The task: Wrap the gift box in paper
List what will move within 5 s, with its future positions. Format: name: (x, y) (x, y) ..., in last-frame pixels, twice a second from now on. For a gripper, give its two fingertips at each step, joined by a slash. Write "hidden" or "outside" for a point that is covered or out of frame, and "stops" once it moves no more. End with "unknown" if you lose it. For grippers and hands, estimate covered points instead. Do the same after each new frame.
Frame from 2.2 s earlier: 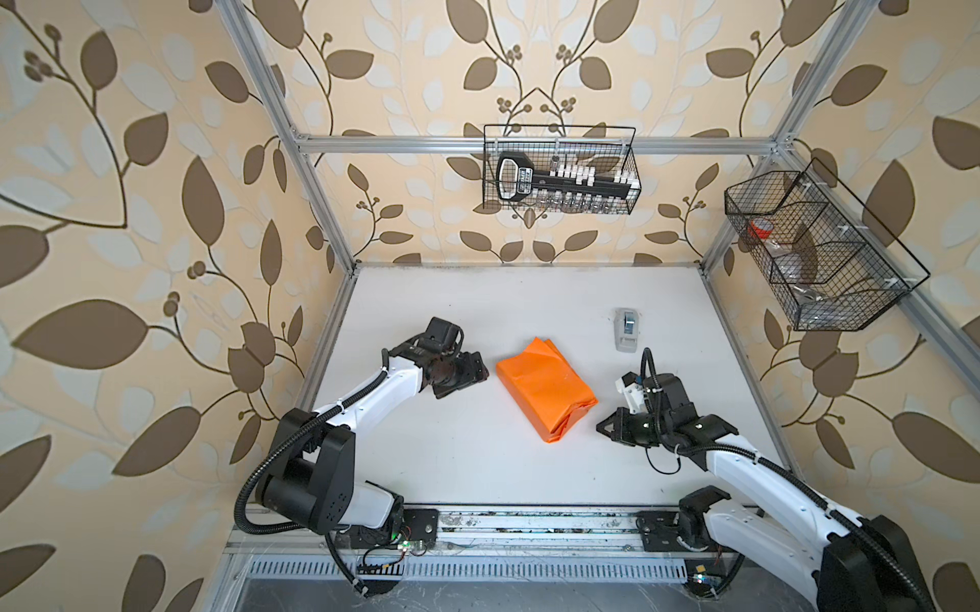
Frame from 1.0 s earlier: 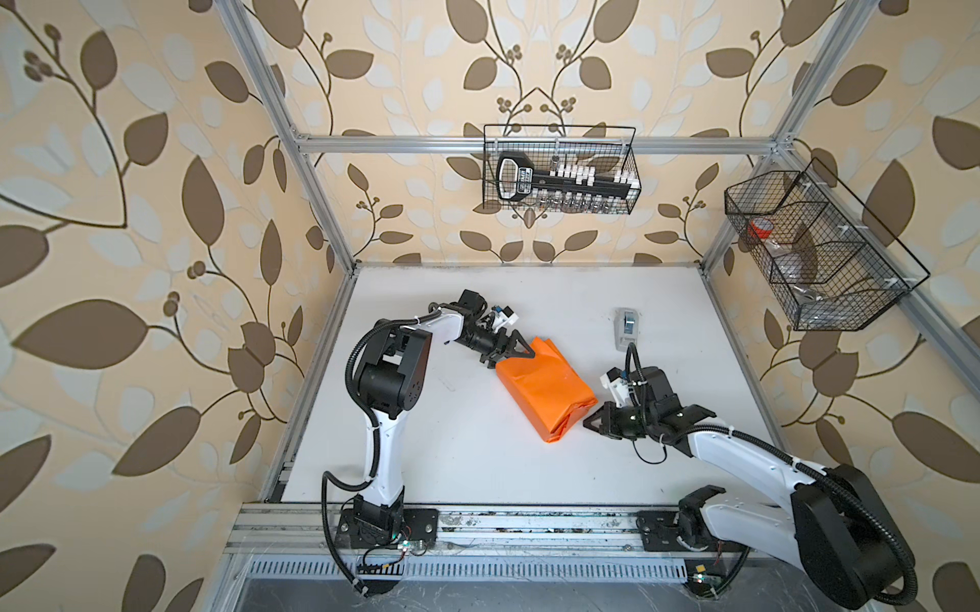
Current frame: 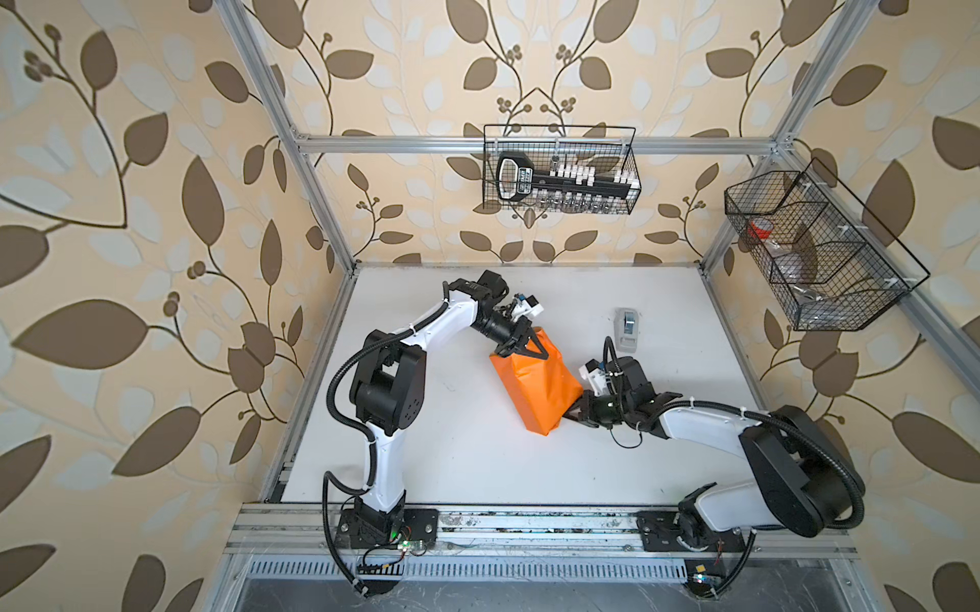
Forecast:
robot's left gripper: (547, 359)/(549, 357) (560, 392)/(564, 393) (547, 374)/(577, 381) (525, 335)/(537, 338) (543, 356)/(544, 356) (538, 381)/(539, 381) (537, 384)/(538, 384) (521, 328)/(539, 331) (473, 418)/(484, 415) (490, 397)/(499, 393) (464, 373)/(499, 358)
robot's right gripper: (563, 413)/(563, 414) (562, 404)/(563, 404) (593, 387)/(606, 391) (578, 333)/(590, 334) (563, 342)/(579, 340) (567, 349)/(585, 348) (565, 351)/(583, 350) (579, 339)/(594, 342) (567, 373)/(579, 377) (559, 401)/(570, 404) (577, 360)/(598, 364)

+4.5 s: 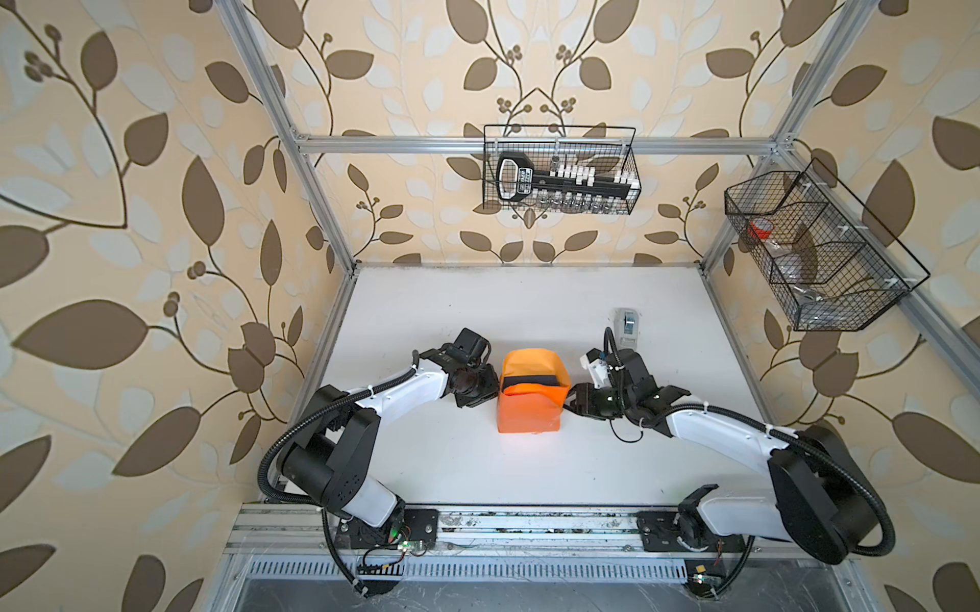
robot's left gripper: (490, 396)/(499, 393) (464, 372)/(499, 358) (462, 391)/(493, 381) (472, 418)/(502, 417) (483, 399)/(515, 403) (497, 388)/(519, 388) (503, 393)/(519, 393) stops
robot's right gripper: (559, 401)/(570, 404) (577, 359)/(597, 363) (581, 371)/(601, 371) (568, 438)/(587, 419) (550, 404)/(574, 384) (546, 391)/(567, 377) (552, 386)/(568, 378) (577, 369)/(601, 364) (560, 394)/(584, 384) (559, 391)/(574, 386) (561, 384)/(563, 383)

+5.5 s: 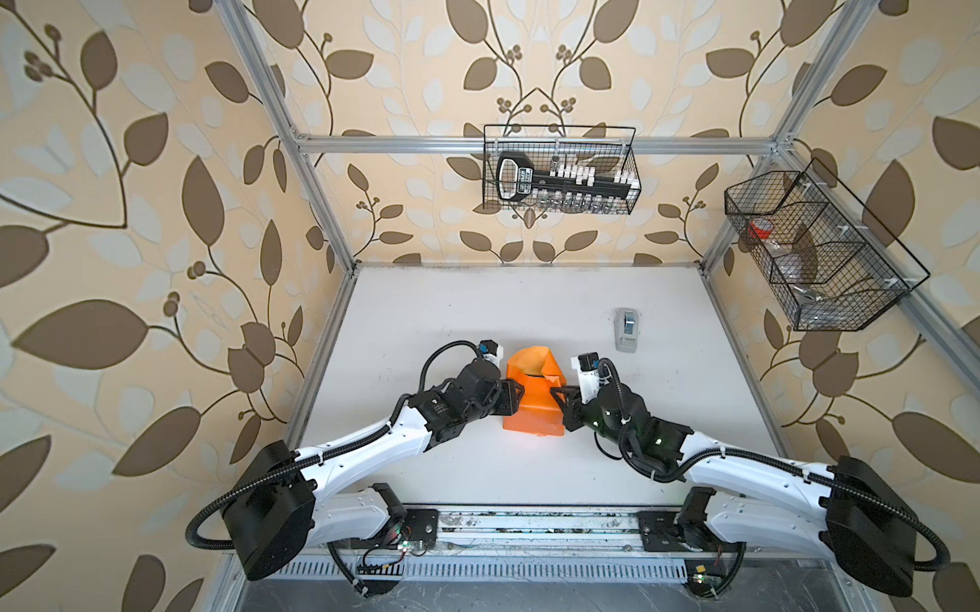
robot's left gripper: (508, 390)/(523, 390) (508, 391)/(523, 391) (501, 382)/(527, 381) (476, 375)/(483, 372) (505, 380)/(512, 377) (525, 389)/(532, 386) (539, 394)/(548, 391) (542, 394)/(550, 391) (541, 395)/(550, 392) (541, 397)/(551, 394) (536, 410)/(545, 407)
robot's right gripper: (551, 390)/(554, 389) (538, 396)/(547, 392) (537, 395)/(543, 392) (537, 395)/(543, 393) (538, 395)/(543, 393) (538, 394)/(544, 393) (539, 399)/(544, 397) (572, 371)/(578, 371) (546, 367)/(550, 367) (536, 368)/(539, 368) (535, 368)/(538, 367)

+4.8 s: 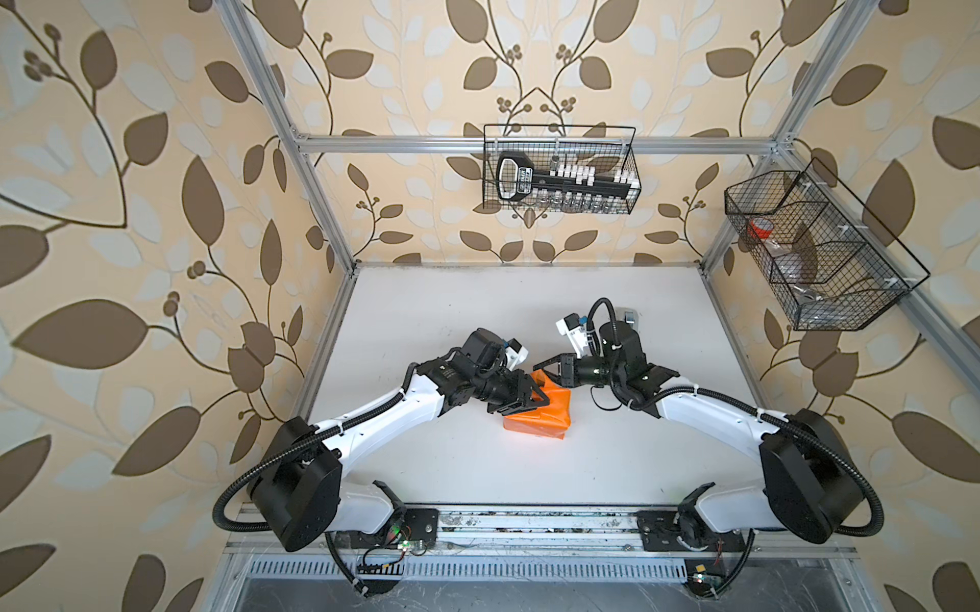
robot's left gripper: (537, 406)/(548, 401) (538, 408)/(546, 405) (543, 408)/(550, 406) (538, 395)/(546, 392) (542, 377)/(547, 373) (537, 386)/(543, 382) (537, 393)/(543, 390) stops
robot's right gripper: (534, 369)/(537, 368) (535, 369)/(538, 369) (538, 390)/(541, 390) (538, 393)/(541, 392) (539, 395)/(542, 394) (545, 391)/(552, 390) (612, 338)/(619, 342) (633, 331)/(642, 338) (629, 336)/(638, 342) (628, 328)/(637, 334) (623, 326)/(631, 331)

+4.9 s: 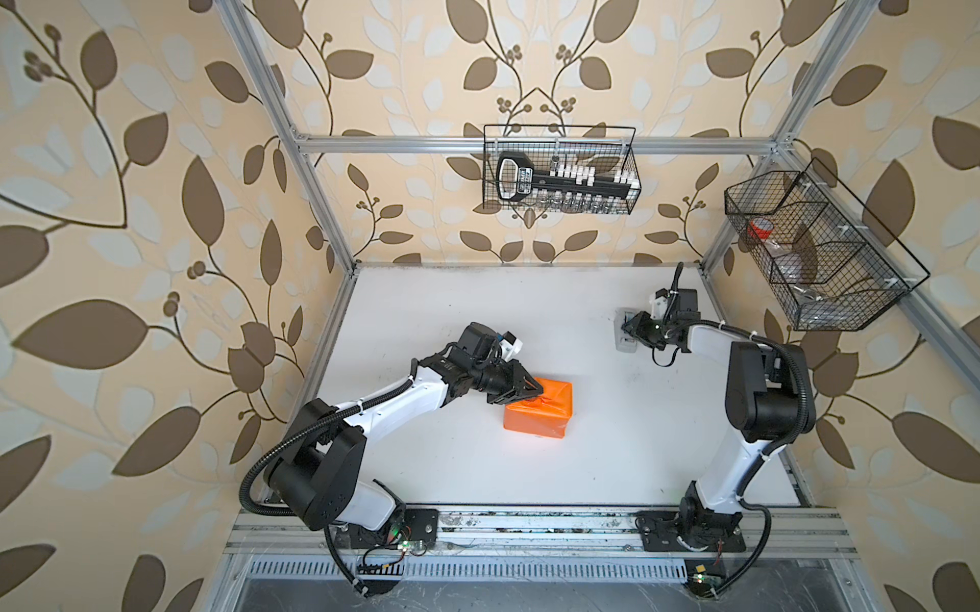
robot's right gripper: (624, 326)/(632, 331) (626, 327)/(630, 331) (623, 330)/(626, 332) (624, 332)/(624, 332) (622, 333)/(623, 333) (626, 344)/(626, 344) (628, 356)/(628, 357) (625, 353)/(627, 356) (589, 361)/(595, 368) (543, 381)/(548, 392) (540, 384)/(545, 396)

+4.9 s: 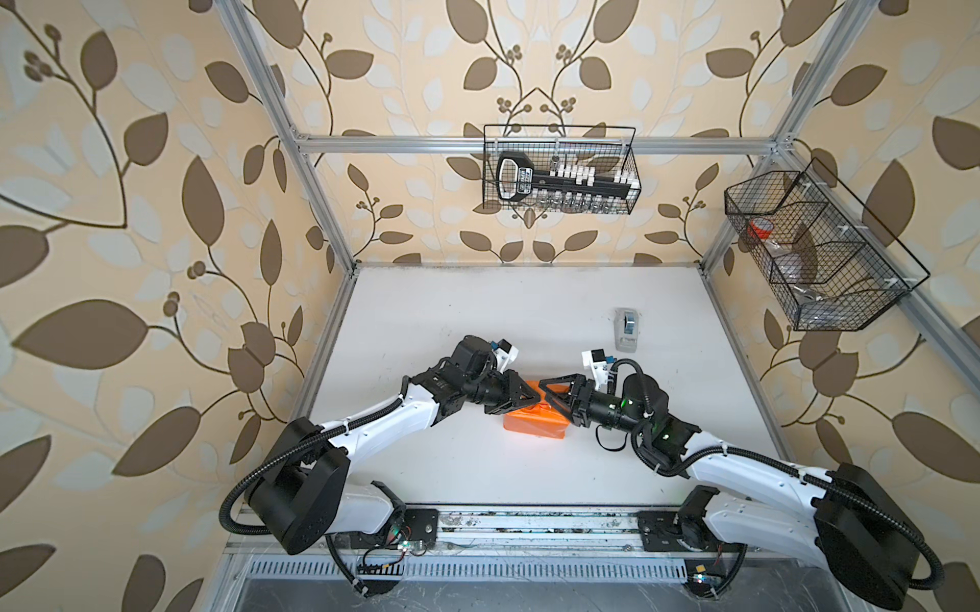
robot's left gripper: (535, 400)/(539, 398) (535, 400)/(539, 398) (534, 399)/(539, 397) (535, 399)/(539, 397) (517, 397)/(521, 396) (540, 423)/(540, 423) (537, 406)/(537, 406) (509, 379)/(510, 378) (545, 383)/(546, 382) (542, 401)/(542, 401) (542, 400)/(542, 399)
robot's right gripper: (540, 384)/(546, 397) (539, 384)/(543, 398) (539, 390)/(546, 403) (533, 392)/(546, 400) (532, 391)/(547, 398) (531, 389)/(546, 397) (532, 389)/(546, 397) (533, 390)/(547, 399) (533, 394)/(546, 402) (535, 396)/(548, 404) (530, 402)/(543, 416)

